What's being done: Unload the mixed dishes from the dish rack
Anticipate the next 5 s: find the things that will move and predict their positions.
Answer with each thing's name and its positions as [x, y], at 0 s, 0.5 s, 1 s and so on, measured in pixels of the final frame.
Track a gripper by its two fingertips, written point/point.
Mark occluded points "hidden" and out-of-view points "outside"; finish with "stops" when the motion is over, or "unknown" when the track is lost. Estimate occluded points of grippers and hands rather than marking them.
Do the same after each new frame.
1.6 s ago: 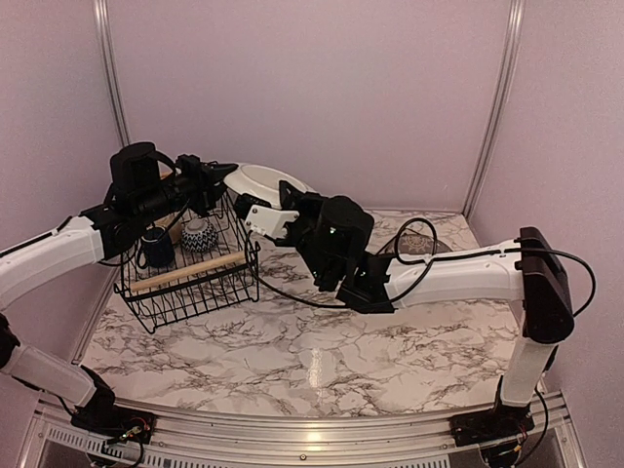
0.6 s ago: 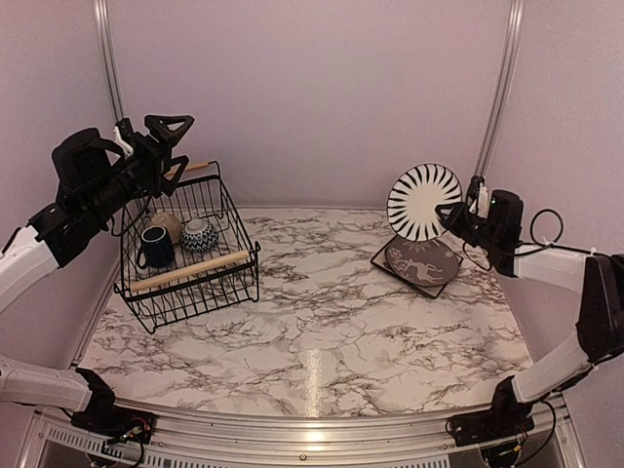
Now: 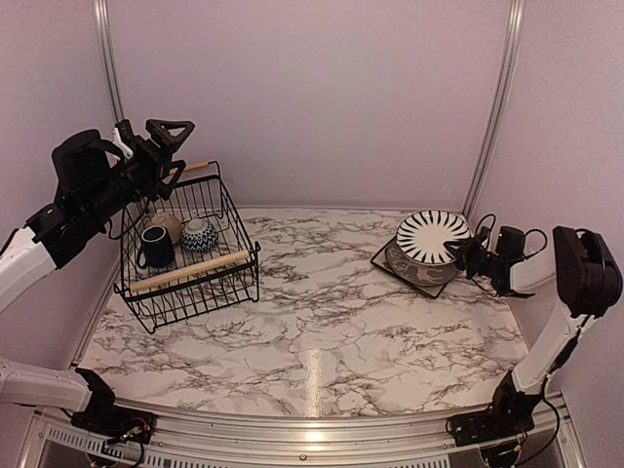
white plate with dark radial stripes: [433, 237] [431, 241] [429, 246] [428, 249] [430, 251] [431, 253] [431, 255] [432, 256] [429, 256] [424, 256] [422, 256]
robot's left gripper: [184, 163]/[192, 125] [185, 165]/[194, 127] [188, 167]/[197, 129] [192, 169]/[202, 133] [195, 170]/[205, 134] [195, 171]/[206, 134] [197, 172]/[208, 136] [196, 171]/[209, 136] [196, 171]/[208, 136] [196, 172]/[209, 139] [151, 184]/[184, 161]
robot's right gripper: [446, 243]/[446, 246] [445, 244]/[446, 247] [440, 254]/[441, 257] [439, 253]/[440, 256] [439, 251]/[444, 262] [436, 251]/[447, 265] [435, 255]/[454, 268] [441, 258]/[462, 271] [448, 249]/[464, 260] [440, 248]/[457, 258] [446, 228]/[471, 241]

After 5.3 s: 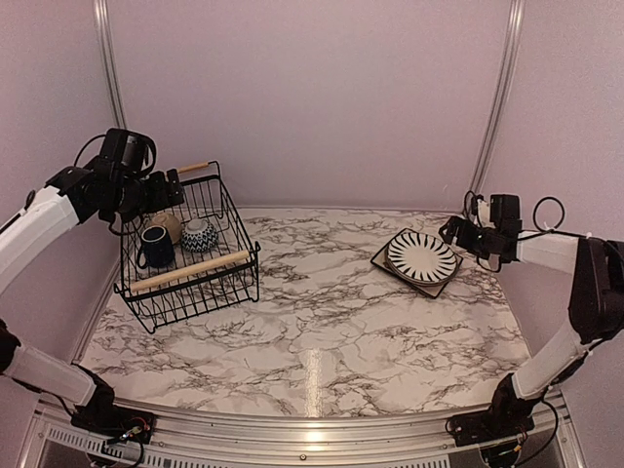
dark blue mug: [156, 247] [156, 247] [156, 247] [157, 247] [158, 248] [162, 230] [185, 169] [236, 151] [275, 143] [281, 143] [293, 155]
robot's left gripper: [144, 205]/[182, 191] [147, 217]/[182, 212] [140, 230]/[172, 226] [140, 239]/[172, 236] [144, 246]/[174, 242] [144, 235]/[173, 229] [166, 173]/[186, 151] [235, 164]/[231, 131] [276, 161]/[263, 127] [283, 162]/[272, 129] [283, 173]/[277, 139]
robot's right gripper: [439, 231]/[465, 242] [434, 218]/[460, 228] [436, 215]/[462, 225] [435, 212]/[462, 223] [435, 212]/[461, 223] [430, 207]/[456, 219] [387, 177]/[413, 185] [311, 175]/[331, 174] [292, 173]/[297, 178] [288, 171]/[289, 175] [289, 177]/[289, 178]

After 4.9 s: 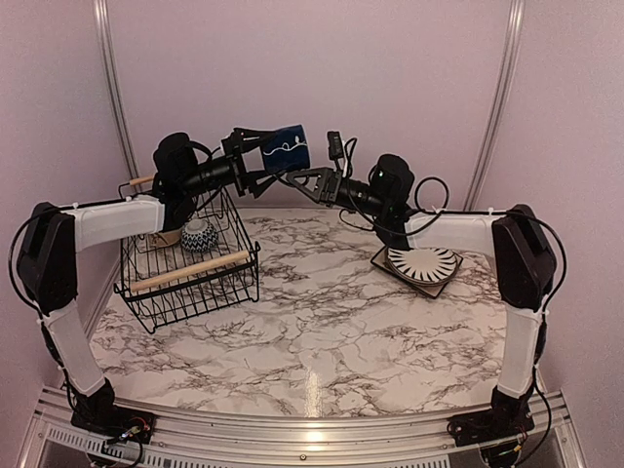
dark blue mug: [285, 151] [317, 165] [341, 188] [336, 223] [339, 237] [341, 243] stops
robot's left gripper: [283, 172]/[277, 138] [264, 182]/[271, 150] [208, 179]/[227, 152] [203, 180]/[223, 154] [203, 181]/[223, 156] [202, 181]/[223, 157] [191, 181]/[218, 161] [183, 199]/[215, 188] [183, 212]/[215, 205] [183, 226]/[210, 219] [186, 227]/[206, 222]
robot's right gripper: [289, 176]/[289, 177] [307, 188]/[308, 189] [340, 205]/[343, 207] [340, 237]/[343, 237] [347, 253]/[350, 252] [349, 260]/[352, 259] [341, 258]/[361, 252] [342, 224]/[374, 217] [358, 198]/[395, 195] [379, 179]/[416, 183] [383, 185]/[420, 188]

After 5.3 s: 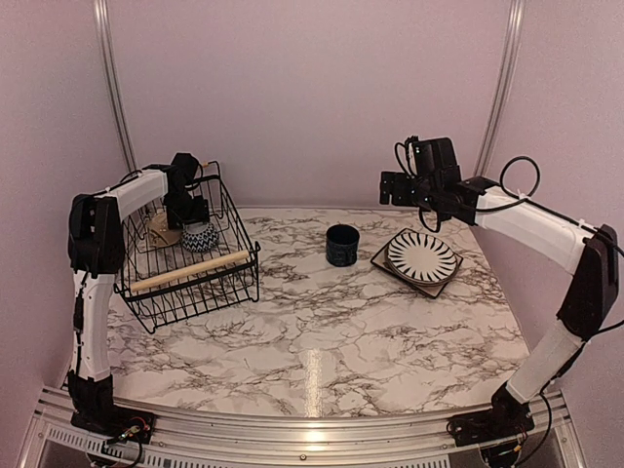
blue zigzag bowl with red patterned interior: [199, 235] [198, 234] [196, 232] [192, 207] [203, 220] [204, 213] [194, 211] [192, 214] [195, 215] [205, 207] [206, 198]
black wire dish rack with wooden handles: [187, 250] [187, 250] [187, 250] [187, 250] [187, 250] [187, 250] [187, 250] [187, 250] [191, 247] [199, 241] [199, 241]
robot's left gripper: [182, 228]/[205, 223] [188, 227]/[202, 225] [184, 222]/[199, 220] [175, 187]/[191, 183] [172, 186]/[188, 181] [179, 209]/[204, 202] [176, 220]/[200, 208] [186, 246]/[202, 228] [189, 242]/[198, 223] [200, 219]/[201, 215] [199, 222]/[199, 221]
robot's right gripper: [382, 186]/[419, 189] [380, 188]/[417, 190] [377, 192]/[413, 194] [359, 198]/[393, 199] [299, 183]/[329, 185] [309, 199]/[340, 200] [319, 201]/[351, 202] [321, 210]/[353, 211] [328, 209]/[360, 210] stops

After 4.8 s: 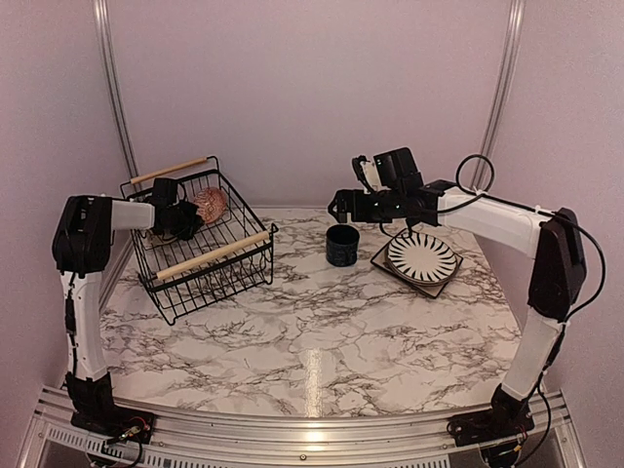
blue zigzag bowl with red patterned interior: [210, 206] [197, 181] [225, 167] [259, 181] [276, 189] [292, 197] [323, 213] [360, 249] [370, 287] stops
robot's left gripper: [202, 222]/[202, 222] [191, 200]/[192, 200] [213, 185]/[214, 185] [236, 190]/[236, 190] [255, 202]/[256, 202] [269, 201]/[269, 201] [264, 203]/[297, 201] [248, 211]/[285, 207] [241, 196]/[279, 188] [218, 191]/[256, 179] [203, 187]/[242, 174]
robot's right gripper: [331, 209]/[362, 210] [329, 203]/[360, 205] [297, 188]/[328, 188] [298, 181]/[329, 180] [302, 186]/[328, 186] [309, 193]/[318, 192] [328, 211]/[331, 211] [377, 251]/[379, 251] [383, 290]/[384, 290] [381, 288]/[383, 288] [378, 287]/[389, 287]

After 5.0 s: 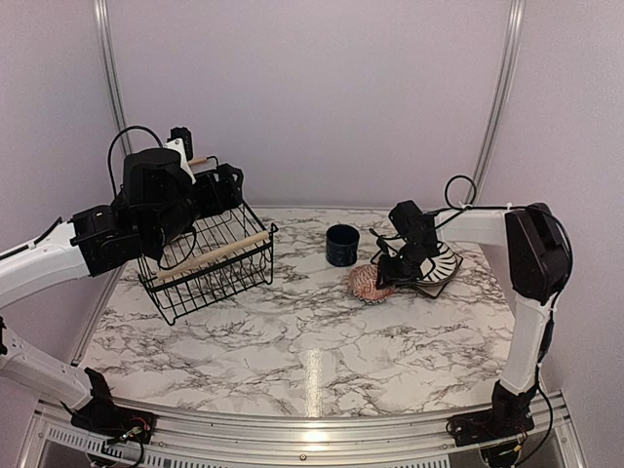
beige ceramic bowl: hidden [164, 228] [164, 228] [164, 228] [164, 228] [166, 230] [177, 241] [180, 249] [185, 247] [199, 244] [211, 241]
robot's left gripper: [201, 186]/[240, 174] [166, 182]/[204, 168] [167, 201]/[200, 192] [159, 204]/[189, 197] [162, 218]/[188, 212] [166, 219]/[192, 212] [183, 223]/[210, 215] [165, 219]/[195, 213] [166, 237]/[197, 233] [198, 245]/[227, 242] [188, 241]/[217, 230]
robot's right gripper: [378, 287]/[391, 286] [383, 262]/[409, 261] [387, 258]/[415, 256] [387, 258]/[415, 258] [387, 257]/[414, 257] [387, 257]/[414, 257] [387, 256]/[414, 256] [386, 255]/[414, 256] [386, 254]/[413, 255] [386, 253]/[414, 254] [383, 247]/[411, 248]

